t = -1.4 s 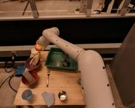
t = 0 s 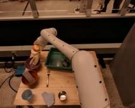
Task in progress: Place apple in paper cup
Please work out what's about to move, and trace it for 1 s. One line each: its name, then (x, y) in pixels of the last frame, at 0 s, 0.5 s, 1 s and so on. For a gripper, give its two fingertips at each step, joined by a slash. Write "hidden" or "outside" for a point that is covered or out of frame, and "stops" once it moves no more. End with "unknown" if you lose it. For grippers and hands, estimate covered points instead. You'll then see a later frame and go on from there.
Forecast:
red-yellow apple: (36, 48) (35, 47) (34, 46)
robot's right gripper: (37, 48)/(36, 47) (38, 48)/(34, 44) (38, 49)/(30, 41)

